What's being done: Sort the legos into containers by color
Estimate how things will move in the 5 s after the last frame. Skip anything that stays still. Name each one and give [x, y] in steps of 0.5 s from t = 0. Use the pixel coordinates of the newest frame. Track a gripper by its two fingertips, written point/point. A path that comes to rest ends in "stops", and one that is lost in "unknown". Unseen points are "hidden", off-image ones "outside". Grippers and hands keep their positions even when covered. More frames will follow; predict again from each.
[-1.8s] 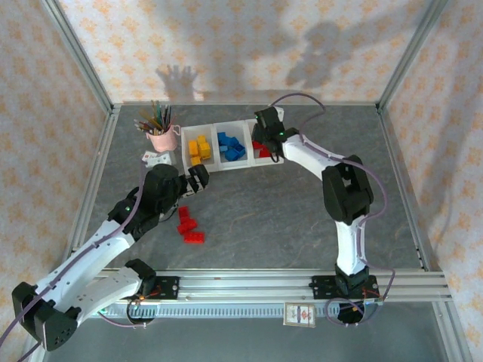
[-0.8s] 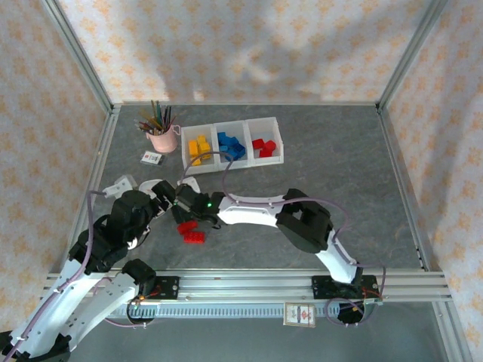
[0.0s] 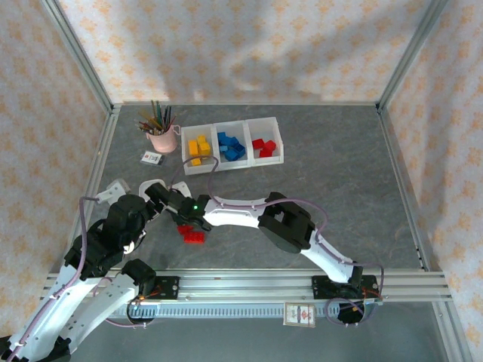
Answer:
robot's left gripper: [137, 206]/[160, 189] [144, 200]/[167, 184] [176, 183]/[199, 172] [184, 176]/[207, 167] [179, 179]/[203, 170] [155, 196]/[178, 182] [137, 207]/[159, 189] [136, 207]/[157, 189] [137, 206]/[159, 188] [162, 189]/[185, 176] [181, 181]/[204, 170]
robot's right gripper: [179, 220]/[186, 217] [196, 199]/[203, 197] [250, 150]/[257, 150] [253, 138]/[263, 138] [247, 147]/[262, 146] [200, 201]/[220, 194] [176, 236]/[198, 223] [176, 238]/[193, 227] [183, 232]/[196, 224] [231, 172]/[246, 171] [260, 139]/[275, 140]

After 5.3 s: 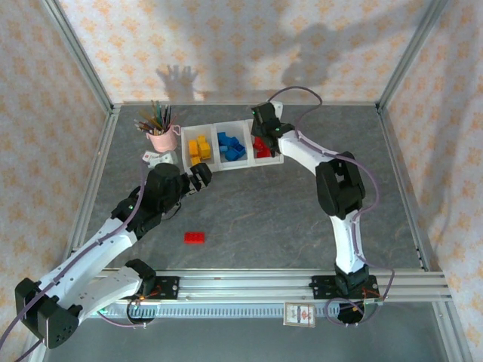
red lego brick: [194, 238] [194, 238] [194, 238] [194, 238] [194, 238] [194, 238] hidden [226, 177] hidden hidden [269, 136]
robot's left gripper: [183, 180]/[206, 169] [184, 179]/[207, 169] [169, 184]/[192, 172] [151, 200]/[173, 185] [148, 207]/[170, 191] [148, 207]/[170, 191] [148, 207]/[170, 191] [156, 198]/[179, 183] [179, 180]/[203, 169] [184, 174]/[208, 165] [134, 170]/[158, 155]
robot's right gripper: [254, 130]/[269, 131] [250, 132]/[270, 132] [229, 165]/[251, 161] [199, 231]/[218, 215] [195, 257]/[209, 237] [191, 250]/[201, 235] [194, 245]/[198, 239] [208, 209]/[214, 204] [255, 147]/[262, 146] [251, 131]/[267, 130] [307, 135]/[335, 141]

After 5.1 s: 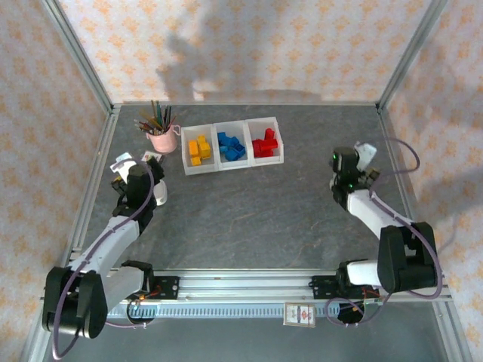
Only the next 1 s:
robot's left gripper: [124, 174]/[149, 160] [138, 176]/[164, 170] [135, 169]/[162, 163]
robot's right gripper: [336, 157]/[362, 168] [322, 167]/[347, 172] [319, 170]/[344, 173]

